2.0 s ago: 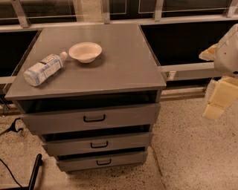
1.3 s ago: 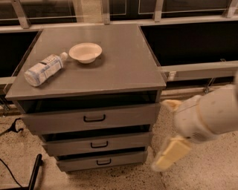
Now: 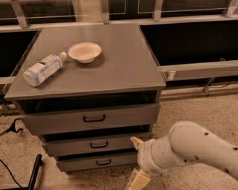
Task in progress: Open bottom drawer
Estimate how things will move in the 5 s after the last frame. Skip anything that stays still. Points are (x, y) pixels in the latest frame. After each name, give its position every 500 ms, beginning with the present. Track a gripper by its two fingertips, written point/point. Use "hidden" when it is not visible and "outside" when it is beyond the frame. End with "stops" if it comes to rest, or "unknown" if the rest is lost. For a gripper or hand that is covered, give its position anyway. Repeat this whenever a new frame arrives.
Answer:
white robot gripper with yellow fingers: (131, 138)/(129, 189) (125, 150)/(123, 189) (118, 161)/(118, 189) (119, 160)/(119, 189) (119, 159)/(120, 189) (120, 157)/(121, 189) (121, 154)/(122, 189) (124, 152)/(123, 188) (125, 152)/(123, 187) (125, 153)/(123, 188) (125, 154)/(122, 188)

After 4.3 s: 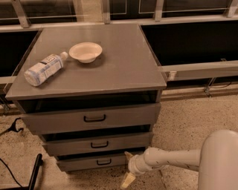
white robot gripper with yellow fingers: (125, 152)/(123, 187) (125, 154)/(122, 188) (125, 154)/(122, 187) (124, 152)/(122, 185) (124, 150)/(122, 182) (125, 149)/(123, 179) (126, 149)/(123, 178) (126, 149)/(123, 179) (126, 150)/(123, 180) (127, 151)/(124, 181) (129, 153)/(124, 184)

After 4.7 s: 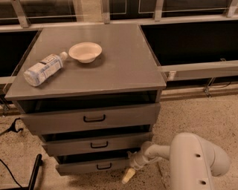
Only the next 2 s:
gray drawer with black handle: (102, 163) (102, 164) (102, 166) (102, 168) (103, 173)
white robot gripper with yellow fingers: (128, 152)/(124, 183) (129, 153)/(124, 184) (130, 156)/(125, 186) (131, 160)/(127, 188) (132, 166)/(129, 189)

